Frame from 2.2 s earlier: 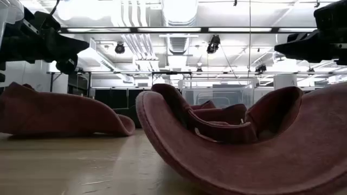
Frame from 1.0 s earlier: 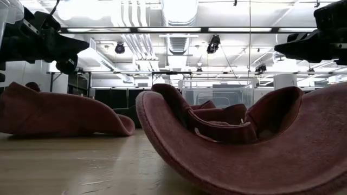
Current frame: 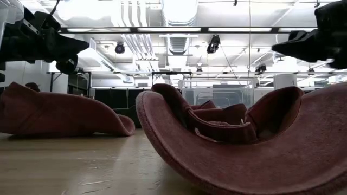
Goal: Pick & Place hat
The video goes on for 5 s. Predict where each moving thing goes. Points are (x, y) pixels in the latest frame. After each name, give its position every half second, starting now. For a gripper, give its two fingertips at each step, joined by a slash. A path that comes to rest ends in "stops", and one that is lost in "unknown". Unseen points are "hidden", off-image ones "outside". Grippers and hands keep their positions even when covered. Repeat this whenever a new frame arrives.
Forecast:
robot's right gripper: (271, 49)/(271, 49) (268, 53)/(268, 53) (268, 47)/(268, 47) (266, 41)/(266, 42) (258, 44)/(261, 58) (336, 26)/outside outside outside outside outside outside

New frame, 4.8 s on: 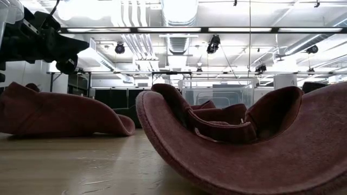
dark green cap: (320, 108) (320, 113) (323, 84) (283, 72) (240, 53) (219, 30) (215, 41) (209, 51) (215, 86) (214, 102) (216, 107)
robot's right gripper: outside outside outside (314, 49)/(314, 49) (263, 35)/(263, 35) (241, 14)/(241, 14) (228, 23)/(228, 23) (224, 39)/(224, 39) (226, 68)/(226, 68) (221, 86)/(221, 86) (220, 97)/(219, 96)

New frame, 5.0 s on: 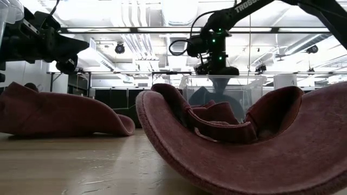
robot's left gripper: (85, 47)/(85, 47) (85, 47)/(85, 47) (85, 48)/(85, 48) (85, 48)/(85, 48) (87, 44)/(87, 44) (89, 48)/(89, 48) (91, 39)/(91, 38) (104, 57)/(106, 52) (109, 78)/(111, 78) (112, 94)/(113, 97) (113, 103)/(113, 107)
robot's right gripper: (220, 97)/(219, 96) (218, 85)/(214, 82) (206, 64)/(204, 61) (187, 51)/(186, 52) (184, 40)/(184, 40) (175, 24)/(175, 24) (188, 11)/(188, 11) (194, 27)/(194, 27) (197, 30)/(197, 30) (200, 36)/(200, 36) (201, 36)/(201, 36)

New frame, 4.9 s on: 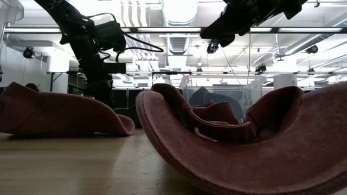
dark green cap: (128, 116) (128, 116) (128, 116) (129, 113) (136, 90) (146, 59) (156, 28) (164, 2) (162, 1) stops
robot's left gripper: (113, 103)/(112, 106) (112, 108)/(111, 113) (114, 108)/(113, 112) (115, 103)/(115, 104) (122, 75)/(122, 75) (135, 33)/(135, 33) (144, 7)/(144, 6) outside outside outside outside
robot's right gripper: (201, 36)/(201, 36) (201, 36)/(201, 36) (200, 36)/(200, 36) (199, 34)/(199, 34) (199, 34)/(199, 34) (194, 20)/(194, 20) (183, 16)/(185, 14) (161, 18)/(165, 13) (157, 21)/(160, 17) (163, 12)/(166, 8) (165, 12)/(167, 9)

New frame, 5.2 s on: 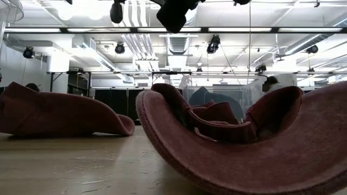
dark green cap: (160, 0) (160, 4) (164, 12) (178, 20) (192, 28) (199, 43) (201, 62) (203, 82) (207, 86) (211, 86) (215, 87)
robot's left gripper: outside outside (145, 1)/outside (143, 15)/(144, 8) (143, 19)/(144, 12) (143, 18)/(144, 12) (143, 18)/(144, 12) (142, 20)/(144, 13) stops
robot's right gripper: (168, 12)/(168, 11) (170, 12)/(170, 12) (179, 4)/(179, 4) outside (215, 5)/(215, 5) (229, 22)/(229, 22) (232, 33)/(232, 33) (225, 64)/(225, 64) (244, 81)/(245, 81) (237, 71)/(242, 73) (224, 60)/(225, 59)

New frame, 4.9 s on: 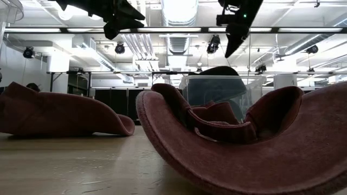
dark green cap: (215, 87) (215, 87) (215, 86) (217, 88) (217, 96) (218, 101) stops
robot's right gripper: (226, 58)/(227, 58) (220, 70)/(221, 69) (220, 71)/(220, 71) (225, 77)/(225, 77) (226, 92)/(226, 92) (226, 77)/(227, 78) (225, 49)/(226, 53) (238, 44)/(240, 53) (277, 40)/(282, 55) (302, 39)/(315, 62) (309, 78)/(324, 101)

